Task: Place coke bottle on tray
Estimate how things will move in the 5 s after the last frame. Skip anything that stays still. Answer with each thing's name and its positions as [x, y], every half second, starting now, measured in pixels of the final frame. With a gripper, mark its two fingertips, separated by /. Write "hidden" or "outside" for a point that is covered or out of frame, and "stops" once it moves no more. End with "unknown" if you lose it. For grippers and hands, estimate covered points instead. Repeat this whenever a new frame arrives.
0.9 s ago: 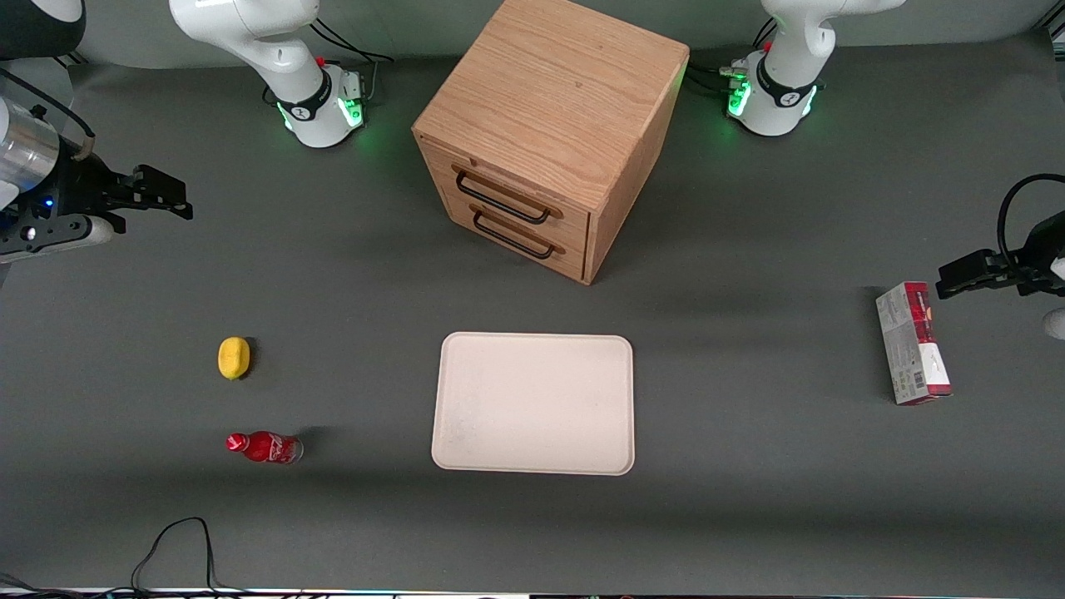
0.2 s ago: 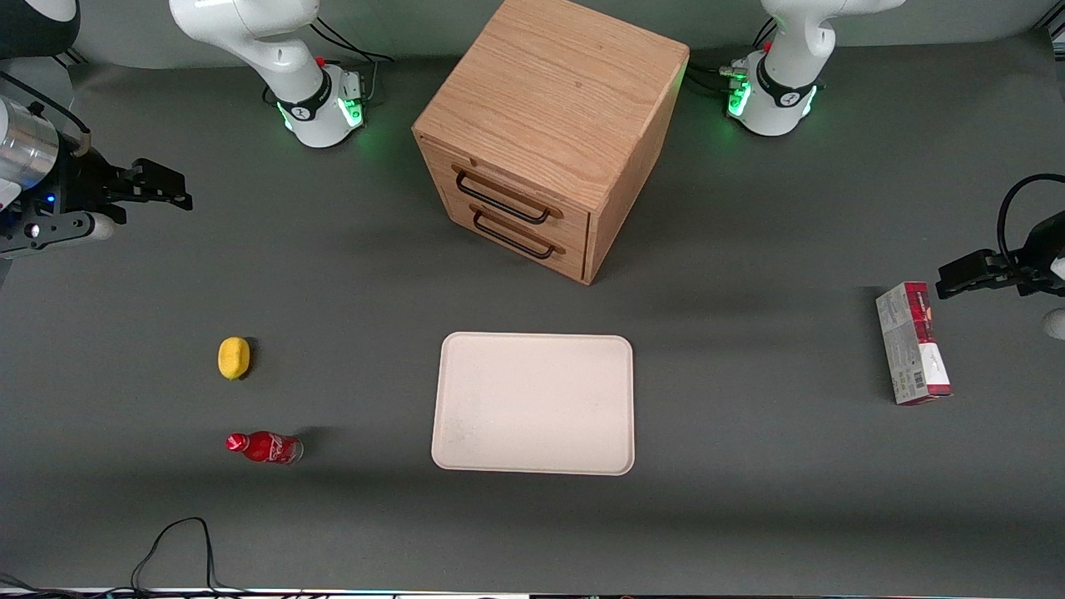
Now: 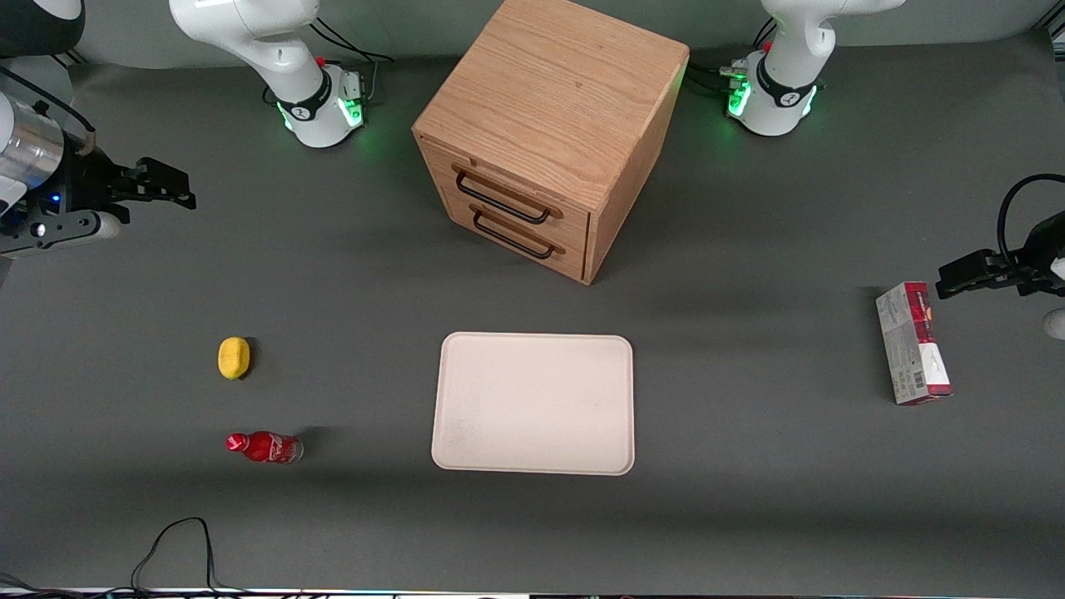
gripper: [132, 217]/[192, 204] [120, 228]/[183, 214] [124, 318]/[190, 306] [138, 403]/[199, 394] [174, 455]/[228, 450] [216, 463]/[266, 457] [224, 456]/[270, 451] [231, 447]/[250, 445] [228, 446]/[247, 444] [193, 416]/[213, 413] [187, 412]/[219, 407]

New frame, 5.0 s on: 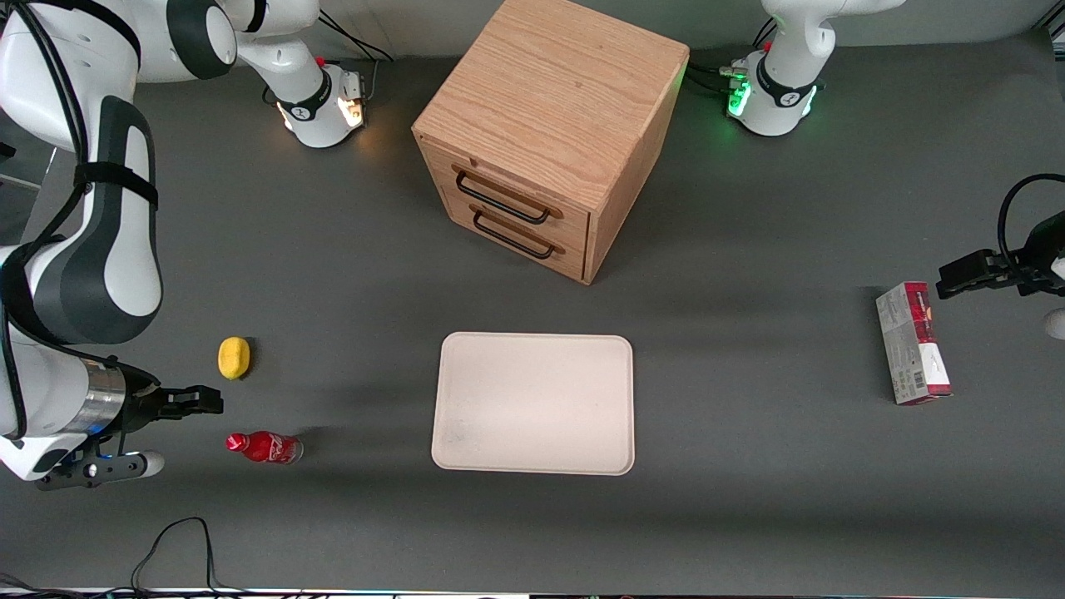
red coke bottle: [266, 448] [266, 448] [266, 448] [266, 448] [263, 444] [228, 394] [213, 325] [335, 356] [439, 423] [448, 431] [448, 431]
gripper: [184, 412]/[220, 407] [178, 424]/[234, 416] [214, 444]/[265, 438] [221, 445]/[263, 439] [235, 445]/[252, 442] [192, 400]/[212, 396] [156, 304]/[177, 299] [308, 347]/[328, 347] [420, 410]/[438, 412] [425, 418]/[442, 420] [414, 418]/[450, 422]

